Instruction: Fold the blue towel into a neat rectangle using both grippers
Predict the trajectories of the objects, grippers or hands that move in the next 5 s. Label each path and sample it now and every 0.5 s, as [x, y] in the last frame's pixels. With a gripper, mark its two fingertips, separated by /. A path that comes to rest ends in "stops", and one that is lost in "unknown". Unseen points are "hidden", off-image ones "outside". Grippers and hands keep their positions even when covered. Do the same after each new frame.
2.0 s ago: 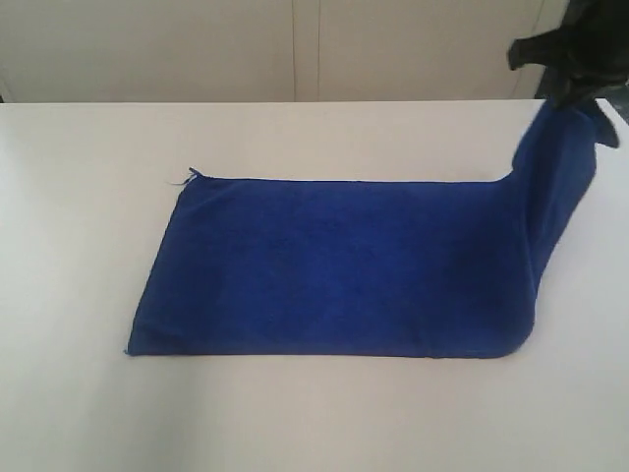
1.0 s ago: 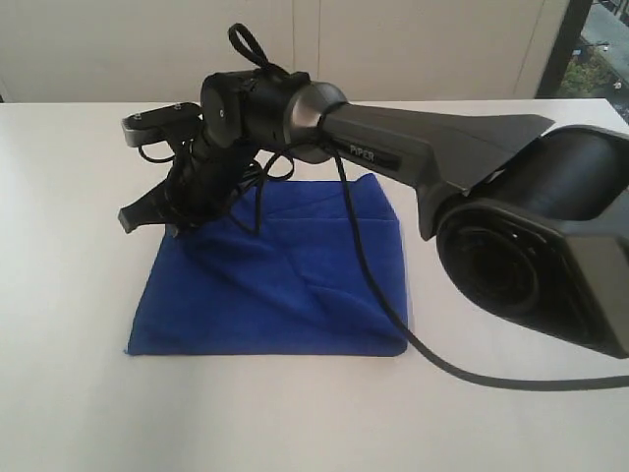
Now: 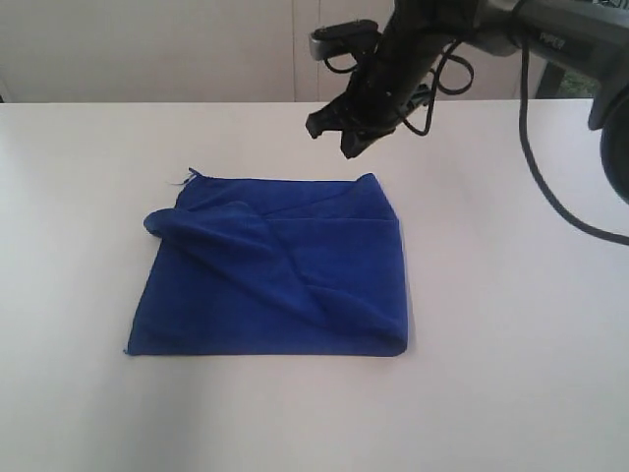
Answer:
blue towel: [275, 269] [275, 269] [302, 273] [318, 300] [318, 300] [318, 300] [329, 293] [375, 265] [397, 257] stops
robot's right gripper: [342, 151]/[342, 151] [360, 204]/[360, 204] [404, 226]/[404, 226] [463, 302]/[463, 302] [424, 195]/[424, 195] [342, 181]/[343, 181] [346, 197]/[346, 197] [445, 196]/[445, 196] [423, 136]/[423, 136] [294, 251]/[294, 251] [298, 271]/[298, 271]

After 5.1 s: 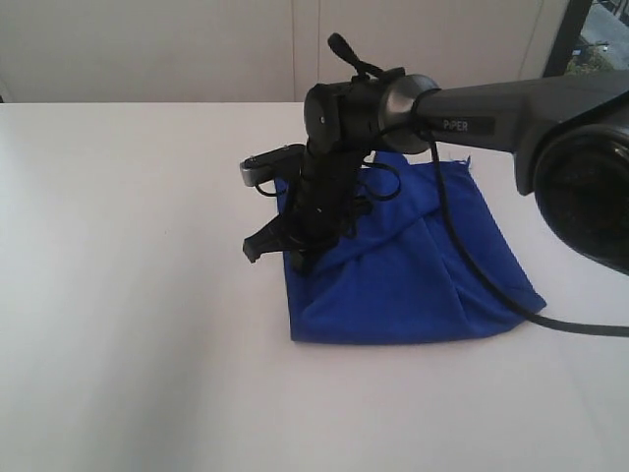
blue towel: [397, 257] [378, 263] [365, 266] [362, 266] [361, 267] [358, 268] stops
robot's right gripper: [296, 272]/[296, 272] [274, 275]/[274, 274] [241, 279]/[241, 279] [261, 272]/[261, 272] [257, 309]/[258, 309] [246, 316]/[246, 316] [237, 311]/[237, 311] [340, 179]/[341, 179] [391, 197]/[410, 200] [389, 205]/[410, 209] [401, 171]/[402, 172]

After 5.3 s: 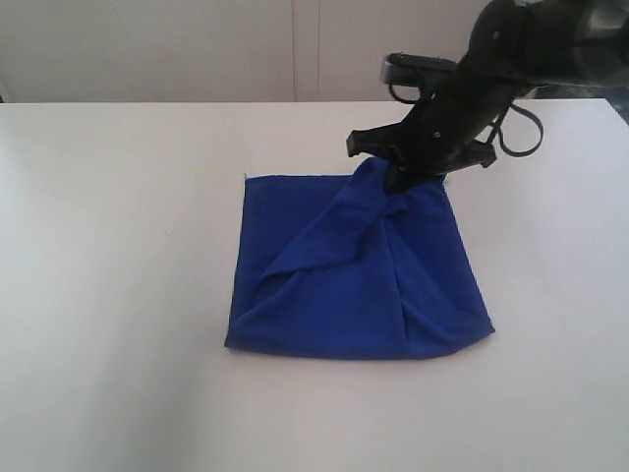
robot's left gripper: outside outside outside outside outside outside outside outside outside [100, 168]/[103, 168] [262, 214]/[278, 213]
robot's right gripper: [389, 186]/[390, 186] [320, 246]/[321, 246] [319, 210]/[341, 209] [389, 183]/[410, 184] [392, 190]/[411, 191] [397, 204]/[411, 206] [403, 190]/[404, 190] [412, 183]/[413, 183] [412, 182]/[413, 182] [413, 188]/[413, 188] [413, 189]/[413, 189]

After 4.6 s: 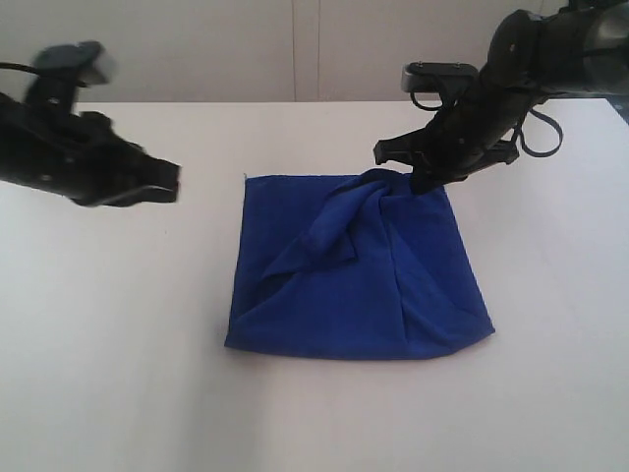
blue towel: [353, 269] [353, 269] [353, 269] [355, 266] [360, 260] [364, 254] [375, 271] [392, 302] [395, 298] [372, 283] [364, 281]
robot's left gripper: [165, 190]/[169, 190] [268, 219]/[296, 217] [289, 234]/[324, 225] [297, 239]/[306, 237] [311, 197]/[314, 196] [287, 180]/[291, 180] [264, 225]/[268, 226] [278, 226]/[282, 227] [262, 160]/[267, 162] [268, 141]/[273, 143] [264, 123]/[268, 124]
robot's right gripper: [413, 189]/[414, 189] [413, 189]/[413, 189] [413, 189]/[413, 189] [412, 189]/[413, 189] [426, 174]/[427, 174] [483, 122]/[484, 122] [599, 145]/[599, 145] outside [588, 145]/[588, 145] [507, 132]/[507, 131] [472, 110]/[472, 110]

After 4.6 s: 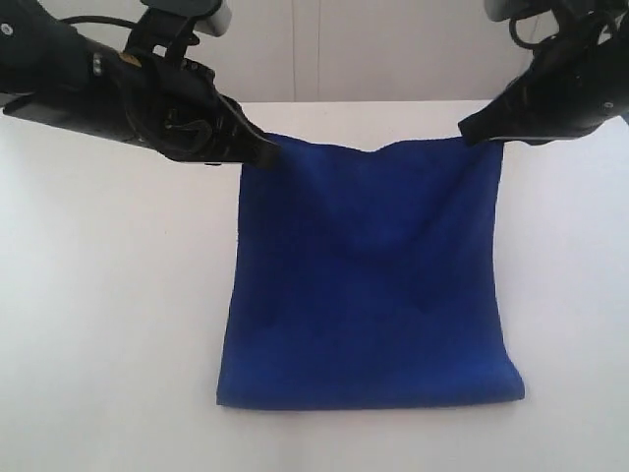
blue towel: [368, 280] [363, 281] [359, 281] [355, 281] [350, 277] [347, 272] stops
robot's left gripper: [262, 139]/[266, 140] [258, 125]/[262, 126] [259, 113]/[263, 114] [249, 159]/[253, 159] [247, 159]/[250, 160] [248, 151]/[251, 152] [249, 166]/[252, 166] [236, 160]/[265, 165] [234, 173]/[242, 174] [240, 206]/[243, 207] [241, 204]/[244, 204]
robot's right gripper: [498, 132]/[498, 132] [464, 114]/[464, 114] [443, 100]/[444, 100] [422, 150]/[423, 150] [420, 149]/[420, 149] [429, 148]/[429, 148] [431, 157]/[431, 157] [419, 159]/[442, 150] [423, 145]/[426, 144] [413, 158]/[432, 156] [415, 165]/[429, 163]

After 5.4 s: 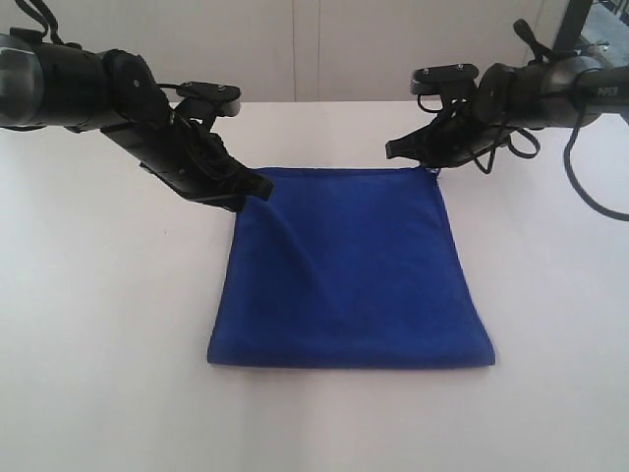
robot's left gripper: [241, 204]/[244, 204] [241, 204]/[244, 204] [241, 202]/[244, 202] [241, 202]/[244, 202] [241, 202]/[244, 202] [241, 202]/[244, 202] [241, 202]/[244, 202] [241, 201]/[244, 201] [241, 200]/[244, 201] [241, 200]/[244, 201] [270, 238]/[273, 238]
robot's right gripper: [422, 164]/[422, 164] [441, 143]/[443, 143] [413, 165]/[431, 165] [422, 162]/[422, 162] [415, 156]/[429, 156] [412, 160]/[425, 160] [412, 159]/[425, 159] [418, 168]/[418, 168] [429, 158]/[430, 158] [418, 160]/[443, 157] [409, 185]/[417, 185]

